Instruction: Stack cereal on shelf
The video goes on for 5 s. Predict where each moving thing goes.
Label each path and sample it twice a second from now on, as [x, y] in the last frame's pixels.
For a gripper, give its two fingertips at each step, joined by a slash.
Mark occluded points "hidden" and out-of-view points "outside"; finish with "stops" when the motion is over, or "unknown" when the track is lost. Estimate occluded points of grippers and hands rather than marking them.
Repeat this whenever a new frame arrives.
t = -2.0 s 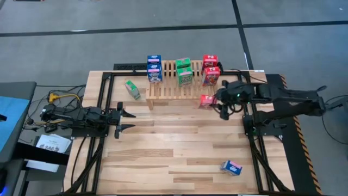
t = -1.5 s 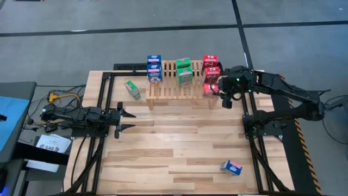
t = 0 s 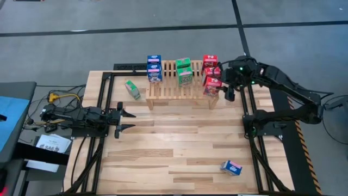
blue cereal box: [231, 168] [231, 168] [231, 168] [231, 168] [231, 168] [231, 168] [231, 168] [231, 168] [222, 162] [204, 147] [190, 134]
robot's right gripper: [215, 88]/[217, 79] [218, 87]/[220, 77] [226, 107]/[230, 101] [228, 131]/[234, 125] [231, 152]/[237, 145] [231, 167]/[238, 159] [231, 174]/[241, 163] [230, 173]/[238, 164] [224, 167]/[229, 161] [207, 150]/[210, 143] [192, 134]/[194, 127]

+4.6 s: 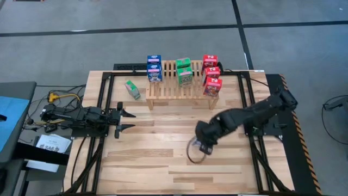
blue cereal box: [200, 144] [187, 131] [181, 127] [179, 126] [179, 126] [183, 129] [185, 130] stops
robot's right gripper: [204, 145]/[207, 139] [190, 133]/[191, 126] [183, 129]/[183, 122] [180, 129]/[181, 121] [180, 130]/[181, 122] [180, 129]/[180, 120] [181, 127]/[181, 117] [190, 121]/[191, 111] [201, 123]/[202, 113] [208, 127]/[209, 117] [210, 127]/[210, 118]

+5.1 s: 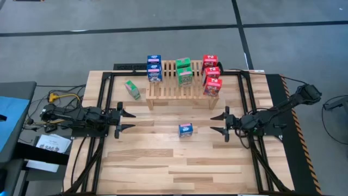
robot's left gripper: [136, 117]/[135, 125] [136, 117]/[136, 125] [136, 117]/[135, 125] [136, 117]/[135, 125] [136, 115]/[136, 123] [133, 109]/[133, 118] [134, 105]/[135, 114] [153, 108]/[153, 117] [169, 113]/[170, 122] [177, 116]/[178, 126] [179, 117]/[181, 129]

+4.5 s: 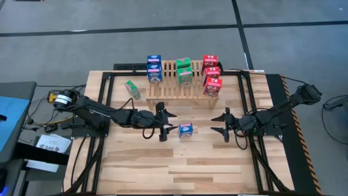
blue cereal box: [185, 130] [185, 130] [185, 130] [185, 130] [185, 130] [177, 124] [167, 116] [160, 105] [155, 92] [153, 86] [155, 85]
robot's left gripper: [177, 116]/[178, 126] [179, 117]/[181, 129] [180, 119]/[182, 130] [184, 123]/[185, 134] [183, 123]/[185, 134] [183, 126]/[184, 132] [170, 117]/[170, 124] [150, 94]/[151, 102] [148, 83]/[149, 91] [150, 80]/[150, 87] [152, 79]/[153, 86]

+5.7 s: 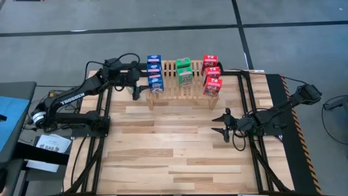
robot's left gripper: [151, 76]/[152, 86] [148, 74]/[150, 83] [147, 73]/[149, 82] [149, 81]/[150, 92] [160, 91]/[162, 101] [162, 90]/[164, 99] [162, 87]/[164, 97] [150, 90]/[153, 100] [131, 85]/[133, 95] [132, 81]/[131, 89] [132, 82]/[130, 90]

